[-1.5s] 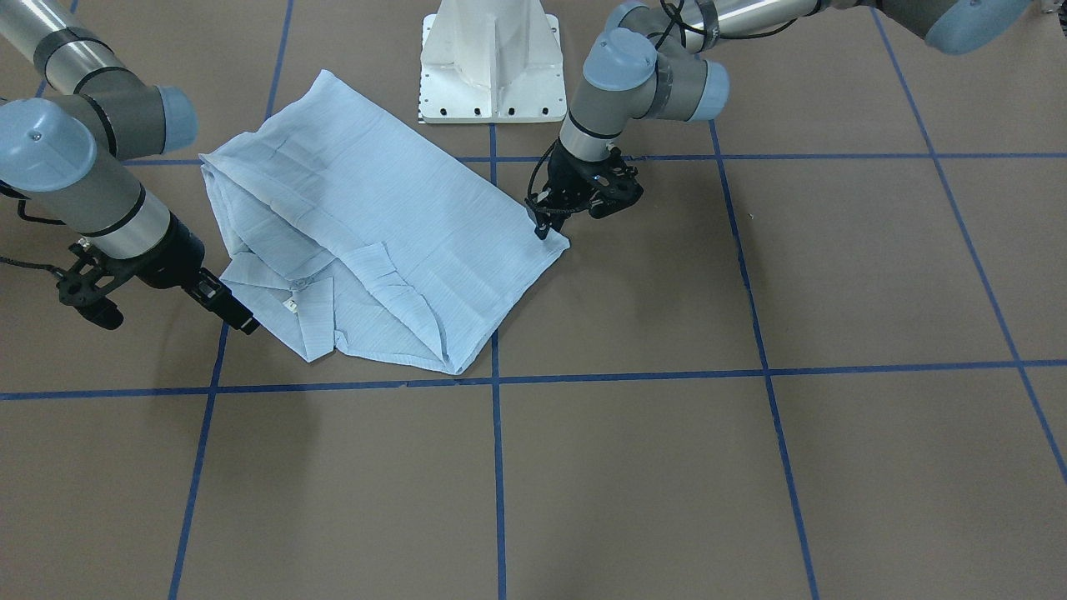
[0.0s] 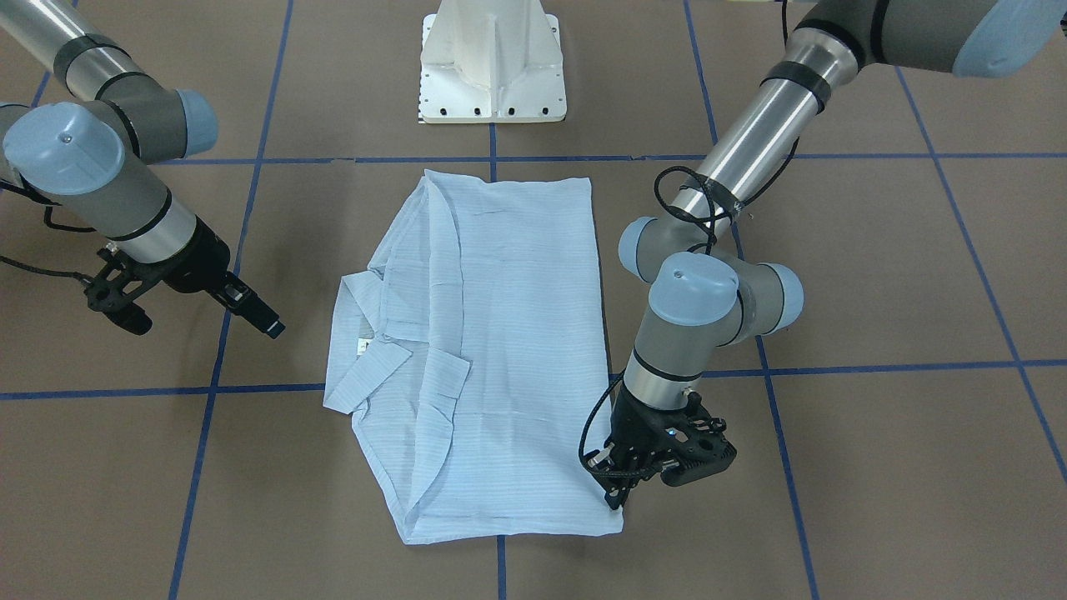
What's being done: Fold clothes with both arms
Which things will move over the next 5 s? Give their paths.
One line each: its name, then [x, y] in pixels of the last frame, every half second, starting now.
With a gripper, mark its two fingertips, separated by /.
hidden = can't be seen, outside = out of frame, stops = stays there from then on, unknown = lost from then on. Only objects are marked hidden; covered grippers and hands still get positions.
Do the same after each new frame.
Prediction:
robot's left gripper: [612, 503]/[612, 503] [636, 457]/[603, 463] [692, 369]/[659, 368] [722, 352]/[689, 350] [729, 348]/[696, 347] [729, 348]/[696, 347] [726, 347]/[692, 345] [722, 345]/[689, 343] [718, 340]/[685, 338] stops
robot's right gripper: [278, 333]/[241, 303] [344, 319]/[301, 296] [423, 269]/[374, 258] [460, 218]/[404, 219] [462, 203]/[408, 209] [450, 209]/[399, 216] [407, 215]/[354, 221] [357, 206]/[301, 210] [376, 211]/[318, 211] [428, 208]/[382, 190] [442, 209]/[415, 180]

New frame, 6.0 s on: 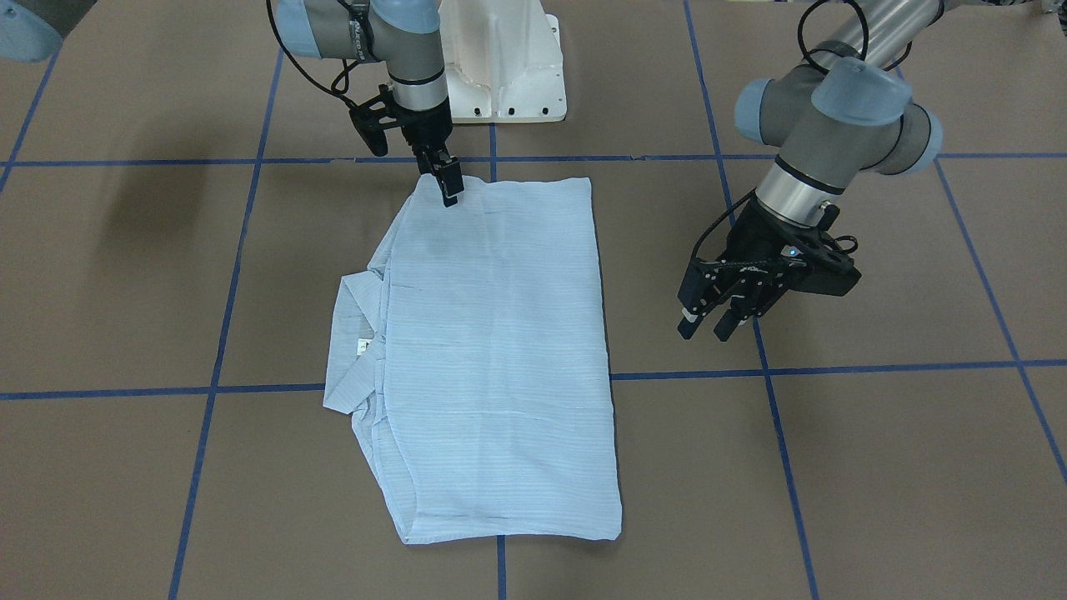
robot's left gripper: [717, 339]/[683, 337] [718, 339]/[684, 336] [720, 339]/[686, 336] [724, 336]/[690, 334] [722, 335]/[689, 332] [654, 277]/[627, 277] [594, 190]/[571, 194] [577, 166]/[555, 171] [573, 169]/[552, 174] [576, 177]/[556, 182] [579, 179]/[557, 185]
robot's right gripper: [450, 206]/[427, 175] [448, 206]/[427, 179] [447, 208]/[429, 183] [447, 212]/[437, 199] [445, 204]/[445, 204] [442, 197]/[442, 196] [433, 193]/[433, 192] stops

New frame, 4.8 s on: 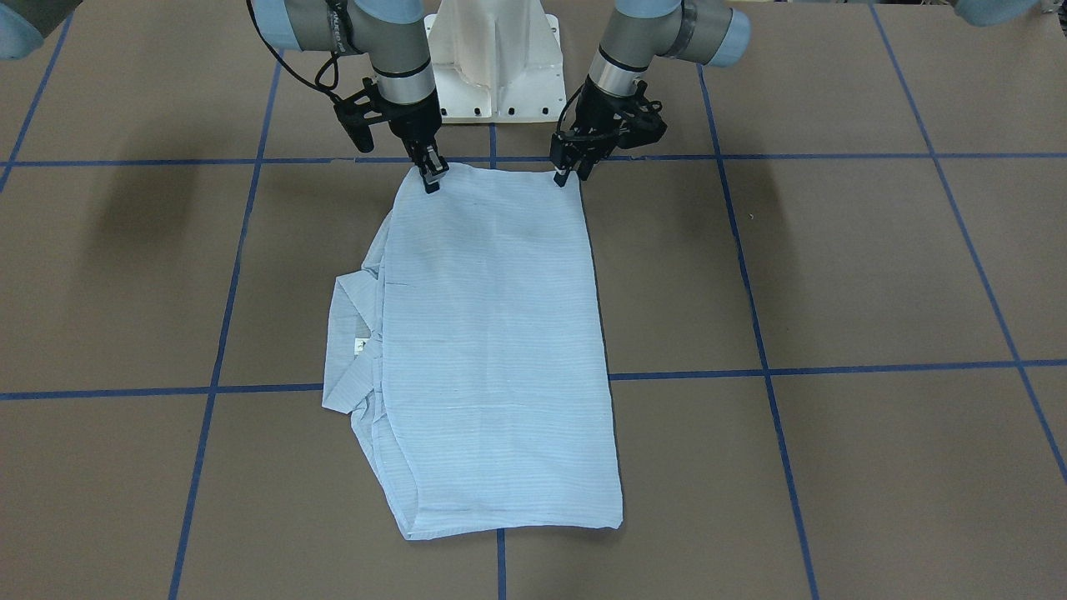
light blue shirt: [487, 352] [487, 352] [486, 350] [481, 326] [477, 302] [474, 296] [476, 322] stops
robot's left gripper: [579, 179]/[557, 185] [577, 180]/[557, 184] [561, 175]/[558, 176] [545, 123]/[545, 123] [546, 90]/[546, 90] [587, 234]/[586, 234] [600, 341]/[599, 342] [645, 387]/[624, 396] [688, 378]/[658, 383] [845, 371]/[807, 365] [1041, 348]/[991, 334]
robot's right gripper: [432, 192]/[432, 192] [432, 192]/[432, 191] [433, 191]/[433, 190] [425, 148]/[424, 147] [403, 115]/[402, 114] [419, 246]/[418, 245] [441, 365]/[439, 363] [429, 433]/[406, 410] [327, 458]/[277, 422] [153, 422]/[91, 405] outside

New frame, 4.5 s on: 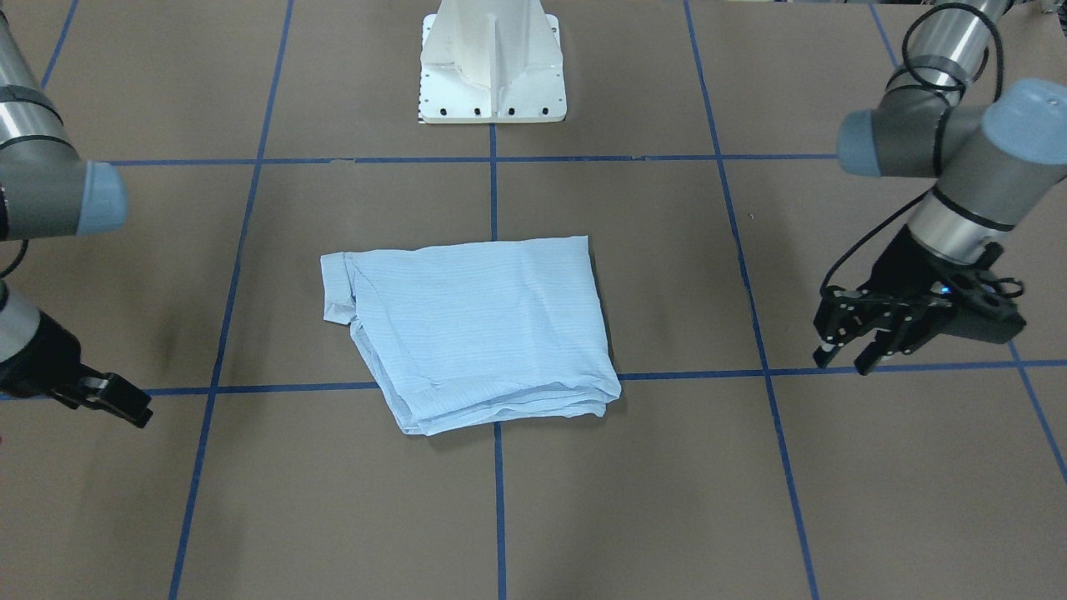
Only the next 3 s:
robot's left gripper: [849, 371]/[810, 365] [1044, 347]/[994, 334] outside outside outside stops
robot's right gripper: [150, 422]/[88, 404] outside outside outside outside outside outside

